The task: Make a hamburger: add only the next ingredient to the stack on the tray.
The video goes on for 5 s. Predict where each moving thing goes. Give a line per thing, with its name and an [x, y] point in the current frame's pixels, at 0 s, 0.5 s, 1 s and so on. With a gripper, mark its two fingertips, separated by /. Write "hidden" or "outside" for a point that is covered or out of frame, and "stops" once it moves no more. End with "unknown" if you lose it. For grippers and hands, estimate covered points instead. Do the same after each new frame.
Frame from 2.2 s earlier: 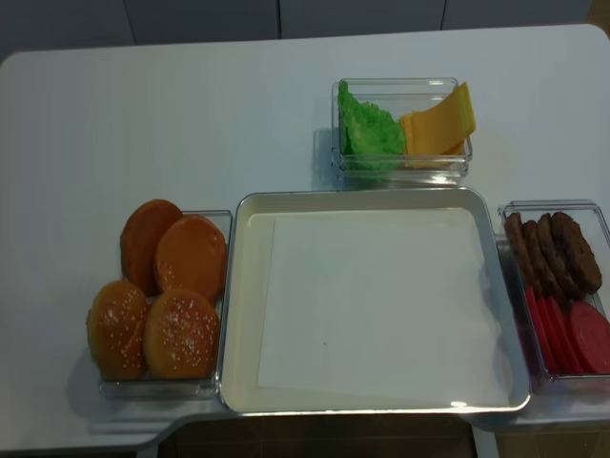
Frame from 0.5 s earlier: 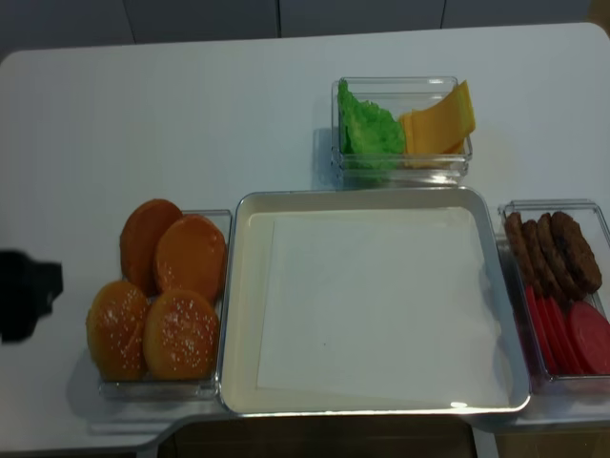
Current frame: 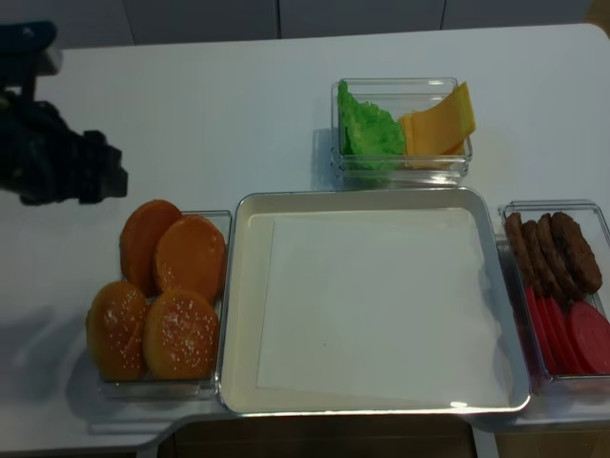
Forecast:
plain bottom bun: [152, 246] [152, 246] [152, 246] [152, 244] [143, 197] [184, 176] [275, 211] [330, 234] hidden hidden hidden
black robot gripper: [124, 193]/[120, 156] [150, 224]/[149, 186] [153, 237]/[155, 200] [152, 235]/[157, 208] [141, 188]/[146, 164] [182, 170]/[188, 146] [269, 211]/[279, 206] [326, 243]/[336, 250] [337, 253]/[345, 263] [340, 258]/[348, 269] [340, 260]/[347, 272]

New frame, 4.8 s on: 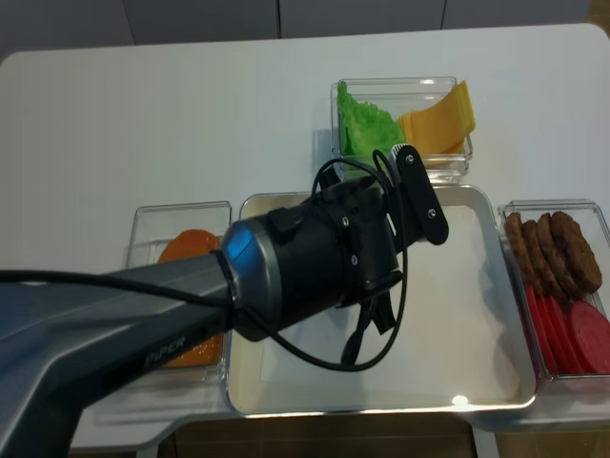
black robot gripper: [340, 260]/[348, 271] [339, 260]/[347, 272] [335, 260]/[350, 277] [328, 256]/[361, 292] [325, 252]/[373, 301] [328, 238]/[377, 285] [304, 195]/[348, 209] [206, 151]/[219, 128] [92, 170]/[86, 135] [24, 333]/[25, 303] outside

